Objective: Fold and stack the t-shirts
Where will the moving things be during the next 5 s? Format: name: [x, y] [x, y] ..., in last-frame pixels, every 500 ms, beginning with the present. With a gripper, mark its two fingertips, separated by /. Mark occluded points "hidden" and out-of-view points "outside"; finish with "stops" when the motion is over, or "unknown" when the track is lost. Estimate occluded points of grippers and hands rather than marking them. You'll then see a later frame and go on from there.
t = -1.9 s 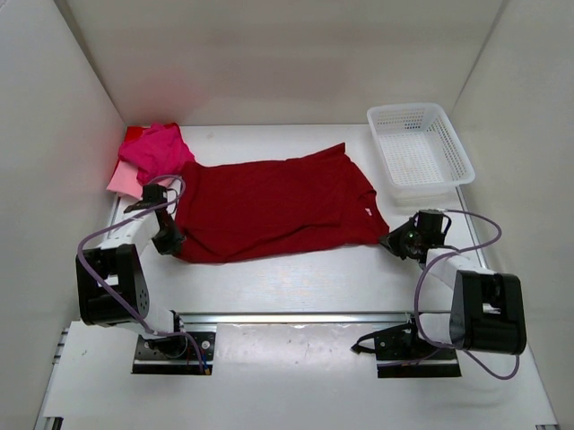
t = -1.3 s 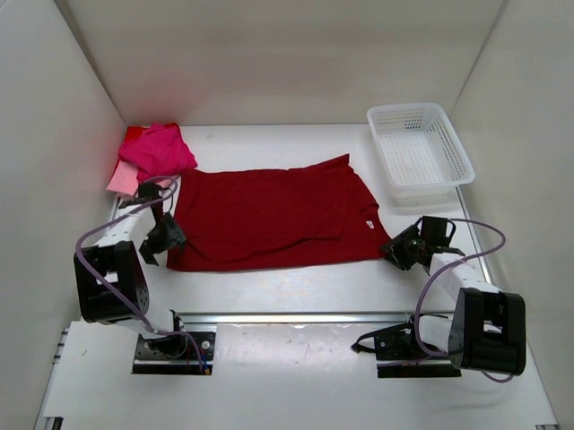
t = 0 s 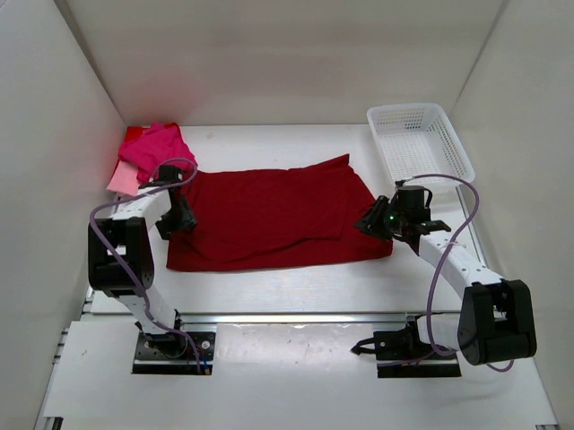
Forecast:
robot's left gripper: [172, 239]/[189, 232] [181, 236]/[181, 236] [169, 234]/[169, 234] [150, 227]/[176, 217] [213, 231]/[213, 231] [207, 255]/[207, 255] [208, 253]/[208, 253] [198, 264]/[204, 262] [188, 256]/[193, 253] [178, 255]/[183, 251] [170, 249]/[176, 245]
robot's right gripper: [355, 225]/[361, 229] [346, 229]/[354, 233] [339, 232]/[348, 235] [331, 232]/[341, 236] [326, 232]/[330, 234] [315, 197]/[317, 197] [308, 189]/[317, 192] [355, 246]/[358, 247] [366, 245]/[372, 249] [363, 247]/[373, 251] [357, 247]/[366, 250]

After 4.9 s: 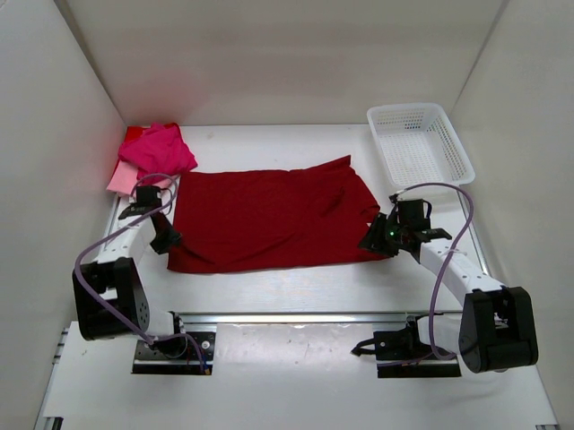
robot's left gripper: [170, 249]/[175, 246] [173, 258]/[181, 254] [172, 259]/[182, 254] [173, 258]/[173, 258] [162, 259]/[162, 259] [169, 247]/[175, 244] [210, 263]/[212, 262] [199, 255]/[204, 252] [192, 276]/[206, 270] [216, 196]/[216, 196] [222, 196]/[222, 196]
robot's right gripper: [359, 246]/[368, 249] [354, 245]/[364, 248] [354, 244]/[364, 248] [361, 244]/[369, 250] [366, 241]/[373, 248] [365, 241]/[372, 248] [385, 242]/[396, 250] [380, 251]/[382, 253] [379, 270]/[385, 277] [383, 208]/[385, 209] [353, 144]/[360, 146]

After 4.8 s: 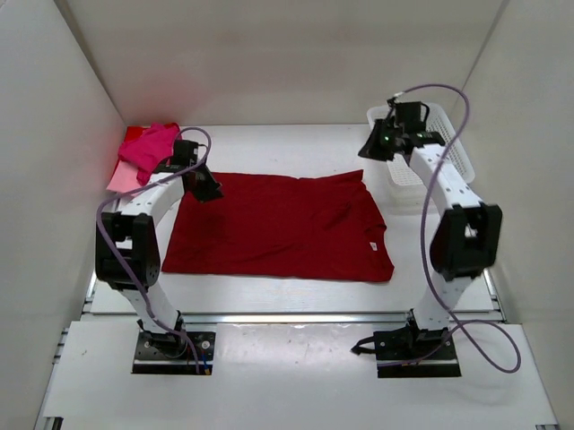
robot's left gripper: [222, 195]/[222, 195] [223, 189]/[223, 189] [223, 188]/[223, 188] [221, 184]/[221, 184] [214, 182]/[214, 182] [206, 159]/[208, 157] [202, 173]/[204, 171] [202, 174]/[204, 171] [202, 174]/[204, 172] [202, 173]/[204, 172] [194, 173]/[203, 165]
robot's right gripper: [360, 154]/[363, 155] [350, 161]/[360, 163] [343, 178]/[352, 179] [347, 159]/[349, 160] [337, 197]/[352, 198] [342, 186]/[358, 188] [351, 197]/[364, 199] [350, 203]/[362, 205] [354, 205]/[368, 208] [354, 203]/[357, 204] [353, 190]/[355, 190]

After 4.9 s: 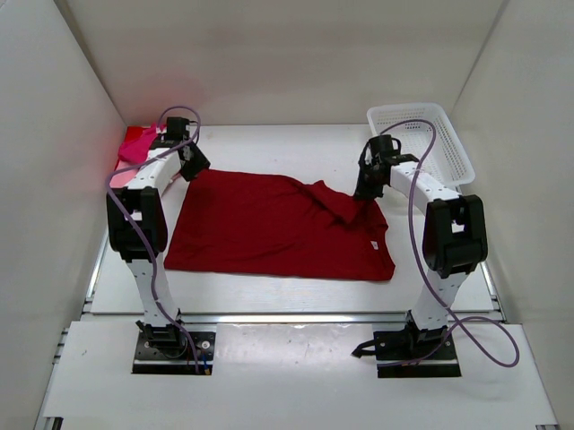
robot's left gripper: [197, 176]/[206, 169] [192, 167]/[198, 163] [191, 172]/[199, 167] [193, 171]/[202, 166] [197, 167]/[202, 164] [199, 169]/[203, 166] [200, 167]/[200, 167] [198, 166]/[198, 166] [194, 161]/[194, 161] [189, 172]/[189, 172] [188, 201]/[188, 201]
robot's right gripper: [354, 198]/[356, 199] [353, 178]/[355, 179] [348, 172]/[350, 173] [348, 172]/[350, 173] [350, 171]/[352, 171] [356, 165]/[358, 166] [358, 162]/[360, 162] [358, 161]/[360, 162] [358, 167]/[360, 168] [366, 187]/[368, 188] [374, 214]/[376, 214]

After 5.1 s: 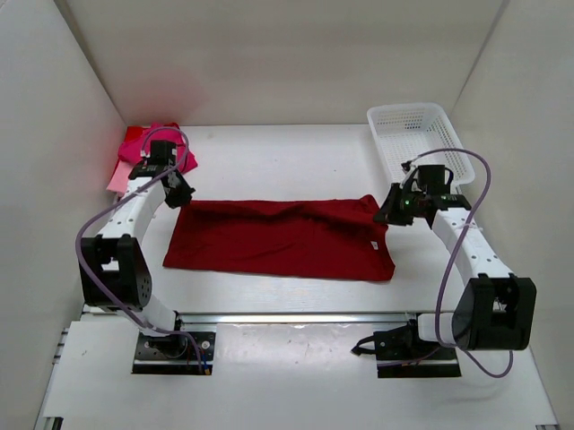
robot's left gripper: [187, 201]/[187, 201] [178, 200]/[178, 200] [179, 210]/[179, 210] [177, 221]/[183, 217] [204, 213]/[213, 208] [205, 229]/[214, 224] [208, 226]/[217, 221] [210, 220]/[219, 216] [205, 223]/[215, 218] [206, 217]/[214, 211] [201, 214]/[208, 208]
robot's right gripper: [374, 218]/[376, 219] [378, 239]/[380, 240] [376, 259]/[379, 259] [374, 253]/[384, 256] [341, 224]/[351, 226] [328, 226]/[335, 227] [321, 244]/[322, 244] [327, 247]/[331, 248] [360, 222]/[368, 224] [370, 208]/[376, 210] [372, 217]/[374, 217]

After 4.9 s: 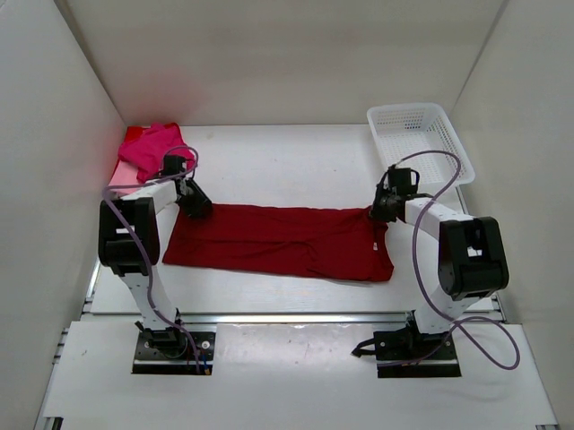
dark red t-shirt: [278, 241] [277, 240] [277, 240] [261, 224] [243, 206] [247, 199] [248, 199] [248, 199] [248, 198] [261, 205] [276, 214]
robot's left gripper: [203, 214]/[210, 208] [193, 213]/[200, 207] [208, 202]/[214, 198] [224, 199]/[226, 197] [223, 169]/[223, 169] [229, 146]/[229, 146] [242, 133]/[244, 131] [244, 155]/[248, 154] [247, 162]/[251, 160] [245, 169]/[252, 168] [259, 180]/[274, 178]
robot's right gripper: [370, 215]/[372, 216] [377, 217]/[383, 219] [351, 214]/[353, 214] [311, 209]/[313, 209] [268, 157]/[275, 157] [295, 172]/[301, 171] [265, 262]/[279, 261] [214, 251]/[223, 253] [217, 232]/[225, 236] [250, 252]/[252, 253] [306, 258]/[313, 262]

